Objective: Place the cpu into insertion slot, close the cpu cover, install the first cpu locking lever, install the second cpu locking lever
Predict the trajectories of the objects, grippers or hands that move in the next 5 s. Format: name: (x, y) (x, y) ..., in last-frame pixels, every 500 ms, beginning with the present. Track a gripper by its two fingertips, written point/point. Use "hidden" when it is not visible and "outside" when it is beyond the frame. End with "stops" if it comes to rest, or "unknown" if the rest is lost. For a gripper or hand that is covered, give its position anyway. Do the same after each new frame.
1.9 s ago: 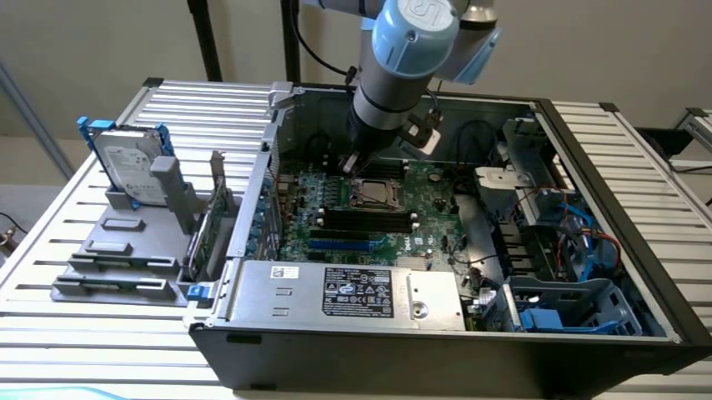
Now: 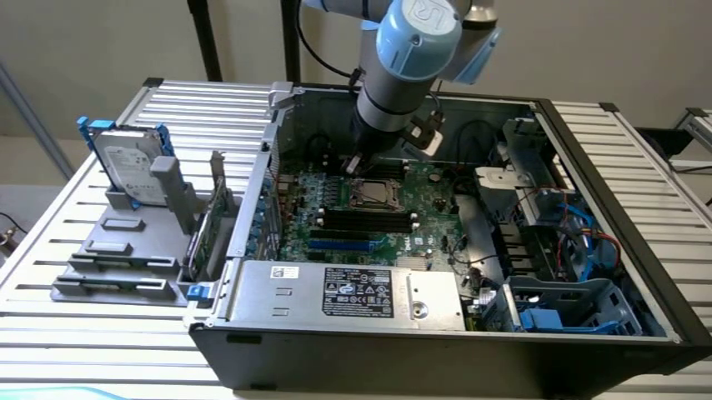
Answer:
gripper: (357, 172)/(357, 171) (360, 172)/(360, 172) (364, 174)/(364, 174) (366, 175)/(366, 175) (367, 176)/(367, 176) (367, 176)/(367, 176) (368, 176)/(368, 176) (370, 176)/(371, 176) (373, 177)/(373, 177) stops

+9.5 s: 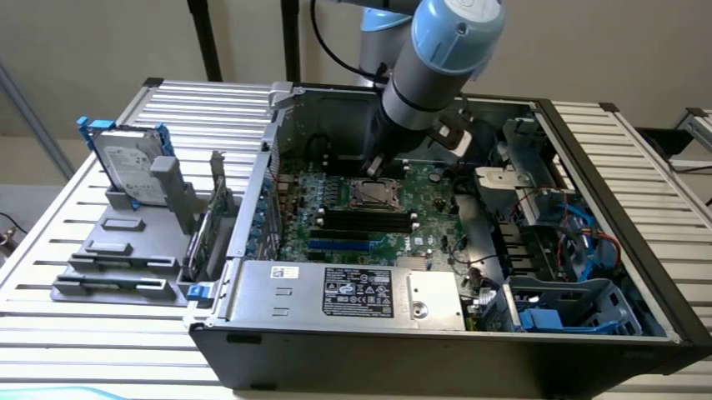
gripper: (375, 174)/(375, 173) (373, 177)/(373, 177) (371, 179)/(371, 179) (369, 179)/(370, 178) (369, 178)/(369, 178) (369, 181)/(369, 181) (368, 185)/(368, 185) (366, 190)/(366, 190) (357, 193)/(358, 193) (352, 193)/(352, 192) (351, 191)/(352, 191)

